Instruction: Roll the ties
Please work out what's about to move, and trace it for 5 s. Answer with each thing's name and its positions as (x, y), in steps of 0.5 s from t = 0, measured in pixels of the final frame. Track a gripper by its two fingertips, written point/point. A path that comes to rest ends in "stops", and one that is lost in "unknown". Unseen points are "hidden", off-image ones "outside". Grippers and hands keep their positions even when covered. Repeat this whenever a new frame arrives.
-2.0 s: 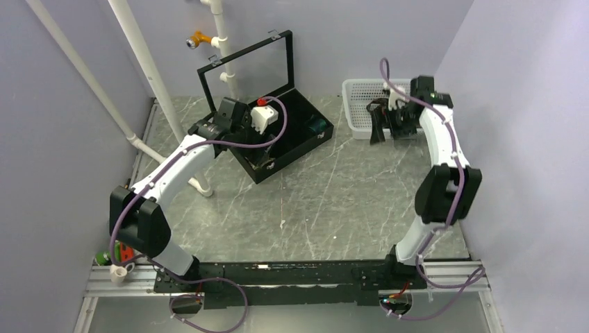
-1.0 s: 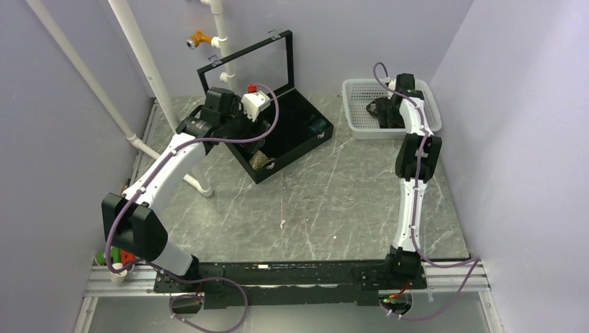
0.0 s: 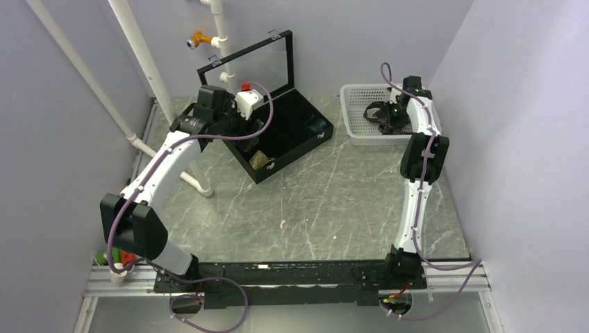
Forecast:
dark patterned tie: (384, 117) (379, 66) (365, 112) (351, 158) (342, 189) (342, 191) (327, 162) (306, 147) (289, 148) (274, 144) (264, 144)
robot's left gripper: (240, 123)/(258, 141) (245, 110)/(263, 128) (246, 108)/(264, 128) (276, 157)/(280, 183) (311, 177)/(310, 199) (329, 173)/(329, 185) (338, 115)/(338, 115) (293, 45)/(293, 45) (266, 58)/(266, 58) (243, 59)/(243, 59) (237, 55)/(237, 55)
robot's right gripper: (388, 130)/(388, 130) (383, 70)/(383, 70) (367, 145)/(383, 136) (374, 190)/(390, 186) (373, 189)/(388, 186) (379, 183)/(395, 180) (377, 173)/(396, 169) (350, 175)/(367, 164) (320, 171)/(332, 155) (306, 146)/(314, 129) (288, 178)/(289, 157)

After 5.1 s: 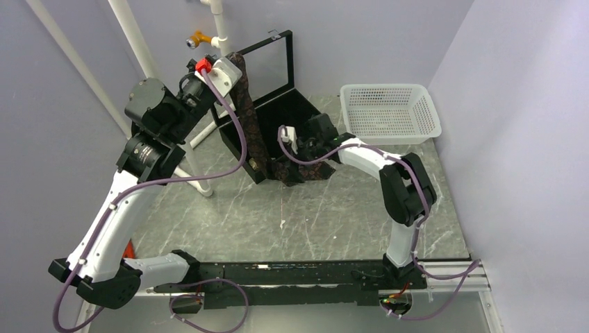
dark patterned tie: (261, 144) (259, 140) (260, 136) (326, 127) (338, 183) (329, 210) (327, 210) (325, 209) (326, 217) (328, 220) (331, 216)
robot's left gripper: (235, 54)/(235, 54) (229, 49)/(229, 49) (224, 51)/(224, 51) (262, 67)/(262, 67) (247, 164)/(250, 174) (241, 203)/(238, 224) (273, 205)/(272, 220) (243, 216)/(243, 216) (222, 213)/(221, 235) (240, 217)/(238, 235) (240, 204)/(240, 204)
robot's right gripper: (283, 180)/(284, 159) (268, 180)/(266, 159) (276, 179)/(276, 179) (380, 146)/(380, 146) (373, 196)/(374, 192) (390, 205)/(397, 194) (381, 212)/(391, 203) (388, 213)/(388, 213) (397, 219)/(397, 219) (403, 226)/(403, 226) (406, 205)/(410, 200)

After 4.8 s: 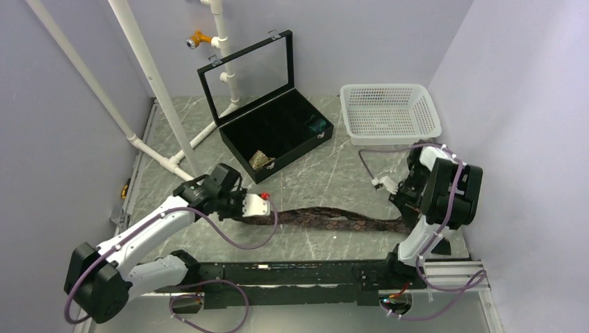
dark patterned tie: (329, 219) (332, 212) (335, 205) (335, 206) (335, 207) (336, 208) (338, 208) (339, 209) (339, 209) (343, 210) (345, 210)
robot's left gripper: (239, 210)/(239, 210) (239, 198)/(240, 212) (241, 203)/(242, 217) (235, 209)/(235, 221) (268, 189)/(268, 211) (308, 193)/(309, 205) (313, 201)/(313, 202) (306, 208)/(306, 221) (281, 181)/(285, 208) (275, 197)/(277, 223) (265, 208)/(266, 218)
robot's right gripper: (409, 227)/(409, 227) (406, 196)/(413, 188) (400, 191)/(407, 185) (407, 214)/(414, 207) (383, 196)/(388, 187) (394, 201)/(399, 197) (400, 210)/(405, 206) (404, 213)/(409, 209) (400, 220)/(405, 216) (417, 215)/(422, 211) (416, 219)/(427, 208)

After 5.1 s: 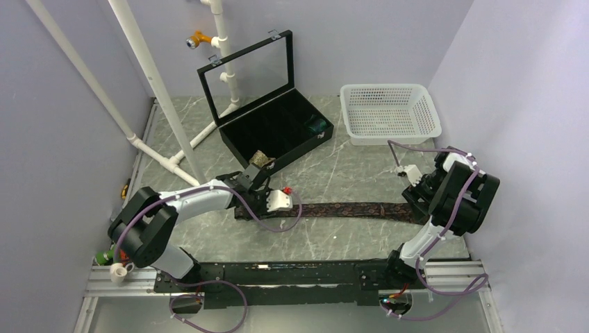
robot's left gripper: (259, 209)/(259, 218) (242, 206)/(243, 224) (257, 211)/(256, 216) (235, 214)/(235, 216) (251, 190)/(252, 215) (280, 209)/(280, 214) (282, 204)/(281, 216) (261, 206)/(260, 214) (241, 183)/(243, 209) (239, 180)/(246, 206) (238, 157)/(250, 186)
robot's right gripper: (417, 221)/(428, 210) (423, 222)/(435, 210) (427, 221)/(434, 214) (436, 230)/(439, 228) (417, 218)/(424, 212) (421, 222)/(426, 218) (431, 219)/(440, 212) (431, 218)/(442, 210) (429, 193)/(447, 180) (360, 152)/(371, 146) (276, 180)/(287, 180)

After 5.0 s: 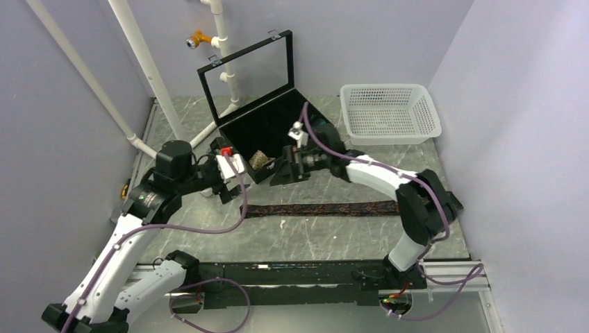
robot's left gripper: (238, 154)/(250, 184) (227, 159)/(240, 192) (221, 166)/(235, 199) (220, 172)/(233, 204) (227, 189)/(234, 216) (239, 210)/(241, 229) (243, 207)/(245, 224) (254, 199)/(253, 223) (256, 211)/(255, 220) (254, 205)/(252, 222) (246, 211)/(246, 222)
robot's right gripper: (271, 182)/(282, 182) (233, 199)/(243, 204) (224, 207)/(234, 214) (225, 214)/(234, 216) (227, 208)/(236, 207) (286, 203)/(292, 201) (295, 203)/(301, 202) (295, 208)/(300, 207) (295, 199)/(300, 197) (301, 208)/(305, 206) (301, 212)/(304, 211)

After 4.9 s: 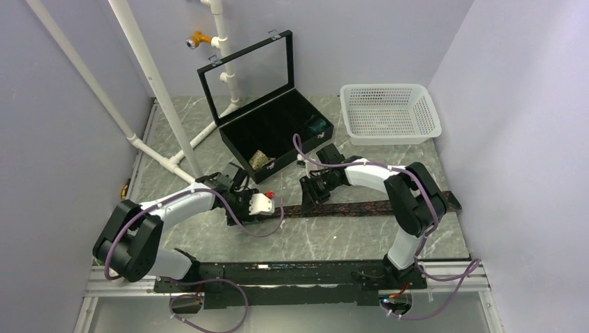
dark patterned tie: (352, 209) (358, 209) (361, 209) (362, 209) (362, 209) (362, 209) (362, 209) (362, 209) (362, 209) (365, 209) (368, 209)
robot's left gripper: (246, 208)/(245, 223) (263, 201)/(262, 208) (286, 204)/(286, 212) (290, 203)/(289, 211) (276, 199)/(274, 217) (279, 203)/(278, 212) (284, 203)/(282, 215) (279, 202)/(277, 221) (271, 206)/(270, 222) (280, 206)/(280, 212) (292, 208)/(291, 214)
robot's right gripper: (301, 212)/(304, 210) (298, 200)/(305, 198) (299, 198)/(306, 199) (292, 204)/(297, 206) (295, 206)/(295, 206) (288, 199)/(295, 202) (294, 205)/(296, 206) (298, 207)/(298, 207) stops

